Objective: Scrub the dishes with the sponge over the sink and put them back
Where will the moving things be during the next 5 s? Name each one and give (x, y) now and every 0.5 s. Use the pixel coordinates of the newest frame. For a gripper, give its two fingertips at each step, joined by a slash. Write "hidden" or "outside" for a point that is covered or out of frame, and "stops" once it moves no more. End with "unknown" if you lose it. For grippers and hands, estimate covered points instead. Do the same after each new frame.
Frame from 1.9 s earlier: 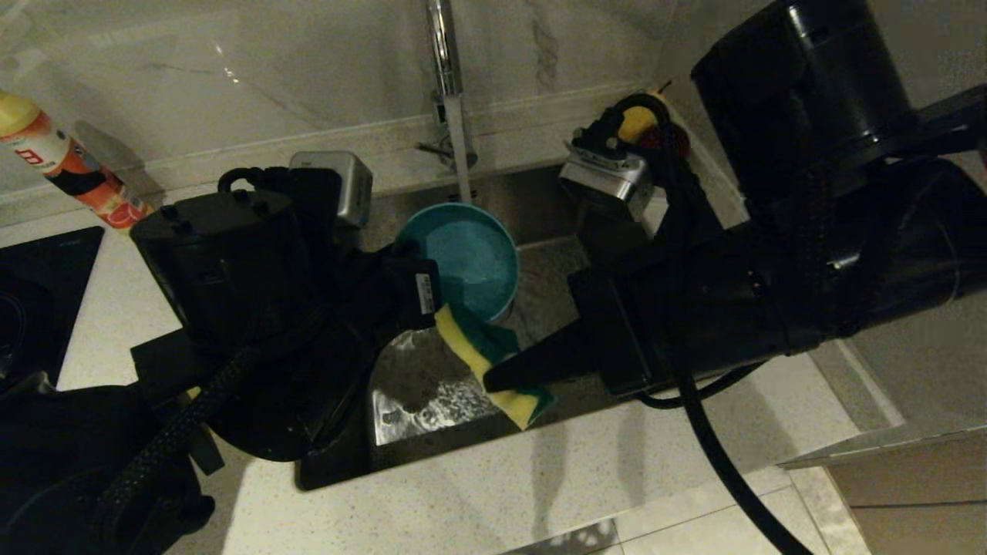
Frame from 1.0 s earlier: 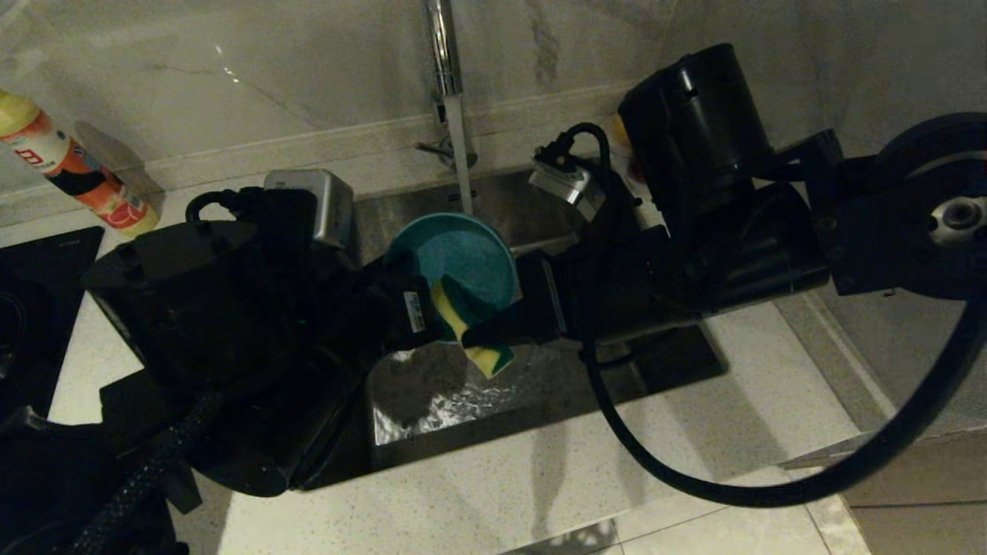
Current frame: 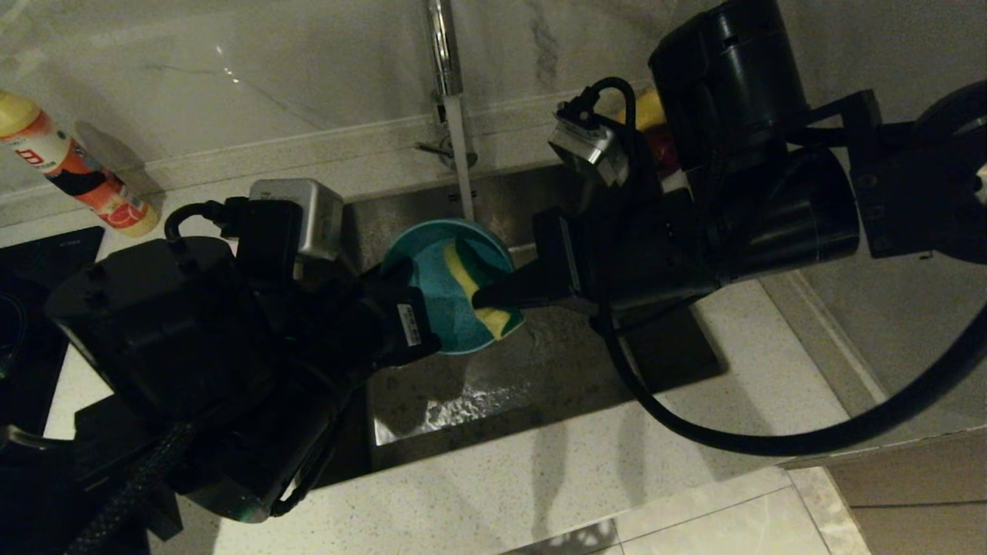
teal bowl: (449, 287) (445, 284) (441, 280) (441, 284) (439, 295) (436, 297) (434, 291) (431, 286) (428, 282) (424, 280) (424, 291)
yellow and green sponge: (480, 288) (470, 294) (460, 300) (472, 280) (478, 266) (477, 269) (477, 275) (478, 282) (502, 264) (538, 234) (589, 234)
robot's left gripper: (400, 264)/(403, 264) (394, 252)/(397, 252) (394, 255)/(397, 255) (392, 260)/(394, 260) (391, 274)/(394, 274) (389, 277)/(392, 277) (385, 268)/(388, 268) (383, 264)/(386, 264) (381, 264)/(384, 264) (378, 262)/(381, 262) (375, 291)/(377, 291)
robot's right gripper: (478, 308)/(480, 308) (458, 352)/(460, 352) (437, 343)/(439, 343) (468, 284)/(470, 285) (476, 261)/(478, 261) (475, 265)/(477, 266) (454, 307)/(456, 307) (477, 308)/(479, 309) (497, 279)/(499, 280) (525, 254)/(526, 255) (589, 224)/(590, 225)

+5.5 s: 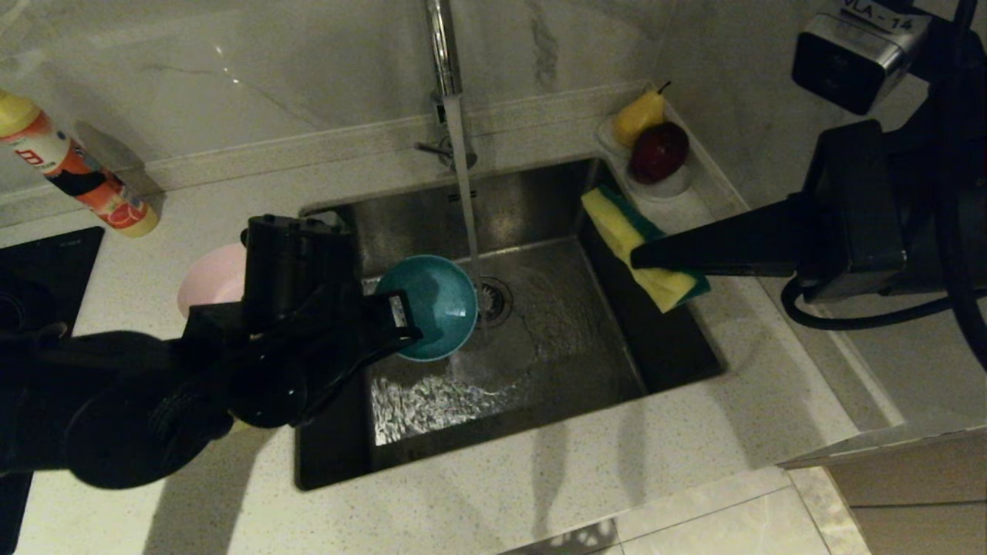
teal bowl: (426, 307) (445, 273) (448, 272) (447, 279) (446, 286) (447, 286) (448, 285) (449, 285) (426, 255) (398, 196) (368, 126)
yellow and green sponge: (643, 248) (648, 252) (649, 257) (648, 261) (648, 266) (645, 269) stops
robot's left gripper: (385, 307)/(387, 307) (406, 282)/(408, 281) (422, 277)/(424, 276) (414, 292)/(415, 291) (408, 302)/(410, 301) (406, 296)/(407, 295) (412, 299)/(414, 298) (412, 299)/(414, 298) (392, 278)/(394, 277) (355, 210)/(357, 209) (327, 129)/(329, 128)
robot's right gripper: (637, 265)/(638, 266) (644, 268)/(645, 268) (644, 276)/(645, 277) (643, 283)/(644, 284) (642, 284)/(643, 285) (639, 287)/(640, 287) stops

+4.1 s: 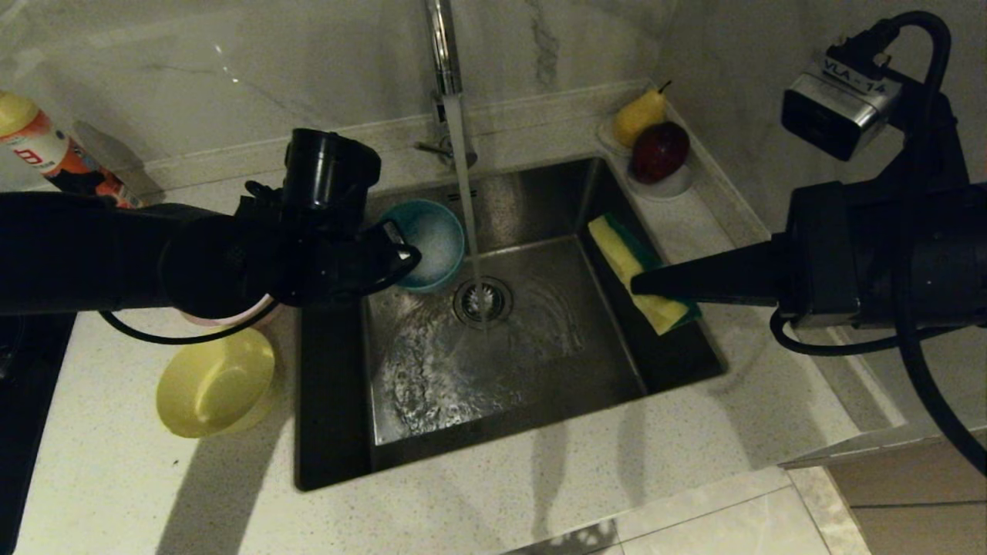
teal bowl: (419, 247) (390, 177) (360, 108) (318, 60) (287, 45) (279, 82) (281, 170) (219, 212) (113, 225) (78, 249) (50, 284)
yellow and green sponge: (643, 274) (642, 274) (640, 274) (640, 274) (642, 273) (648, 272) (660, 275) (663, 286) (660, 303) (658, 310) (664, 313)
robot's left gripper: (381, 261)/(383, 260) (347, 185)/(350, 185) (319, 110)/(322, 109) (277, 46)/(279, 45) (230, 4)/(233, 3) (247, 42)/(249, 41) (269, 179)/(271, 179) (158, 241)/(161, 240) (52, 268)/(55, 266) (36, 293)/(38, 291) (13, 331)/(14, 329)
robot's right gripper: (638, 292)/(639, 292) (638, 292)/(639, 292) (634, 291)/(635, 292) (634, 291)/(635, 292) (635, 291)/(636, 291) (639, 286)/(640, 287) (653, 287)/(654, 288) (668, 305)/(669, 305) (659, 320)/(660, 320) (653, 325)/(654, 326) (660, 327)/(661, 327)

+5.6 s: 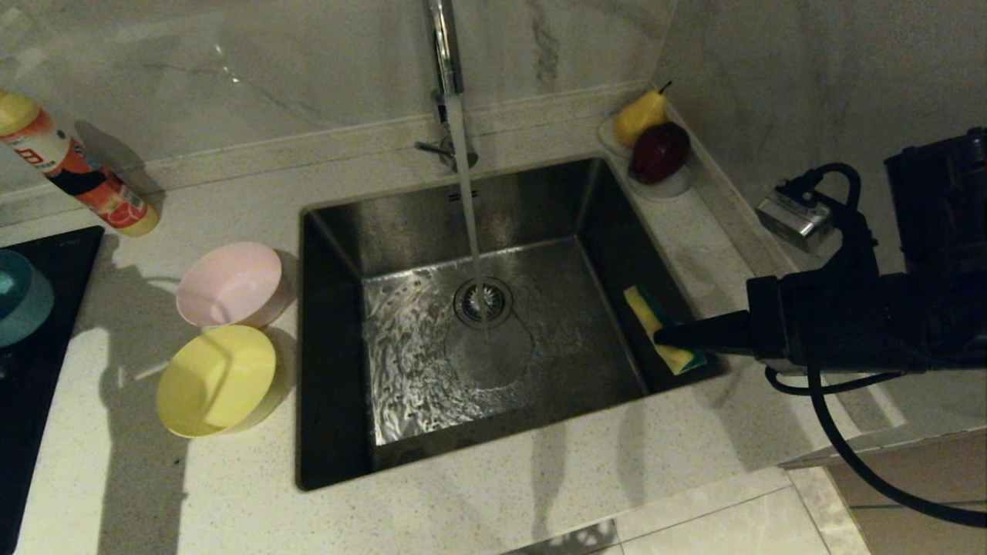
teal bowl: (0, 298) (0, 310) (0, 318) stops
robot's left gripper: outside outside outside outside outside outside (84, 260)/(85, 259) (129, 304)/(173, 277) (136, 327)/(201, 289) (140, 332)/(211, 290) (148, 335)/(211, 297)

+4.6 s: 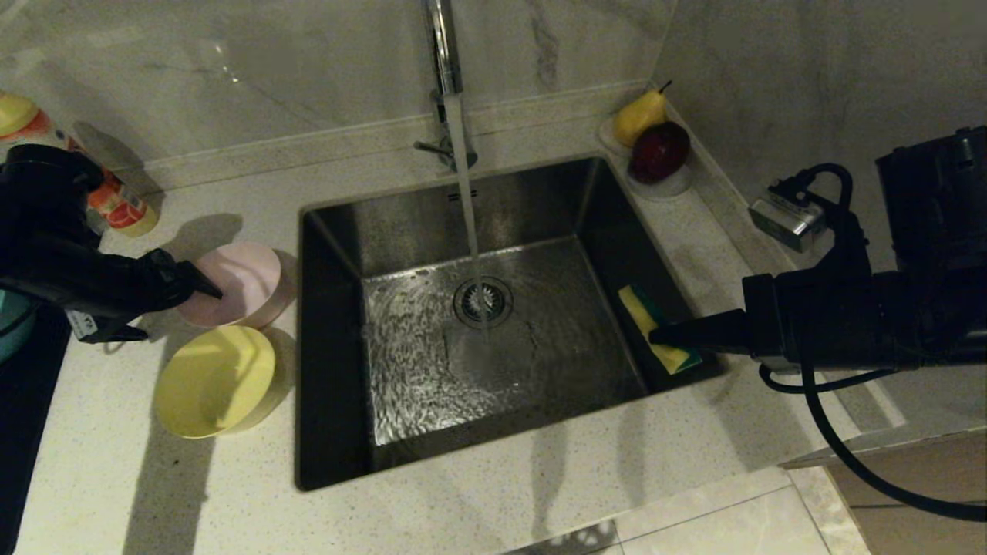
pink bowl: (233, 287) (221, 285) (211, 274) (151, 233) (132, 144) (284, 140) (396, 200) (453, 244) (462, 254) (454, 250) (439, 238)
robot's left gripper: (142, 336)/(214, 293) (154, 331)/(206, 299) (178, 305)/(179, 304) (126, 277)/(127, 276) (85, 182)/(86, 181) (255, 170)/(256, 169) (367, 222)/(368, 222) (415, 260)/(416, 260) (421, 270)/(422, 269) (424, 273)/(425, 273) (412, 266)/(414, 265)

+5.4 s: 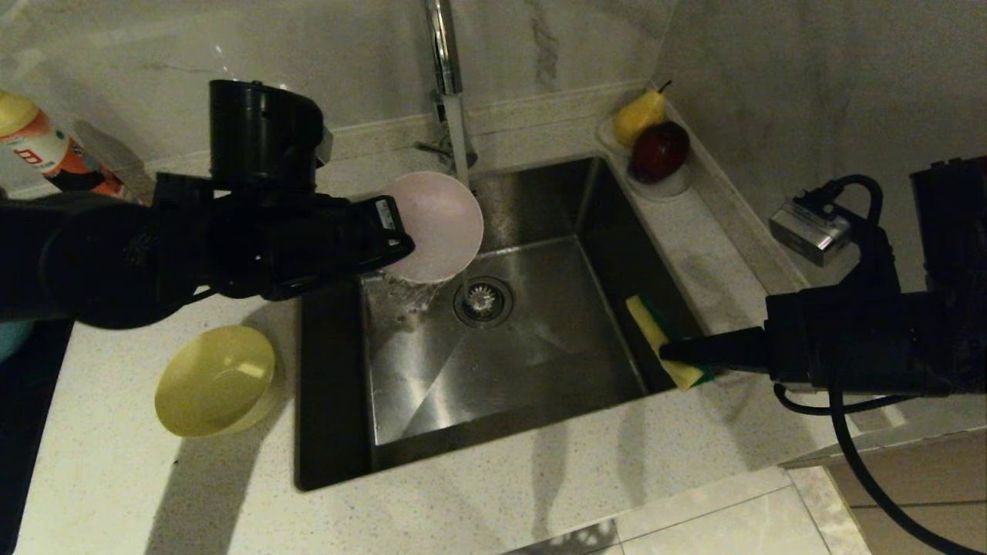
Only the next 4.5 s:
yellow and green sponge: (669, 342) (674, 344) (674, 345) (674, 352) (663, 357) (609, 359) (540, 384) (500, 393) (495, 374) (493, 343)
pink bowl: (427, 228) (373, 136) (327, 80) (283, 71) (348, 213) (405, 300) (437, 294) (458, 294) (463, 314) (464, 331)
robot's left gripper: (385, 232)/(386, 232) (328, 136)/(330, 136) (283, 78)/(285, 78) (233, 47)/(235, 47) (317, 211)/(319, 211) (370, 307)/(372, 307) (396, 288)/(398, 288) (415, 276)/(417, 276) (413, 295)/(415, 295) (420, 308)/(422, 308)
robot's right gripper: (668, 357)/(668, 358) (672, 358)/(673, 359) (673, 361)/(674, 361) (673, 368)/(674, 368) (663, 375)/(664, 376) (611, 370)/(612, 370) (526, 418)/(527, 418) (494, 416)/(495, 416) (492, 380)/(493, 380) (488, 352)/(489, 352)

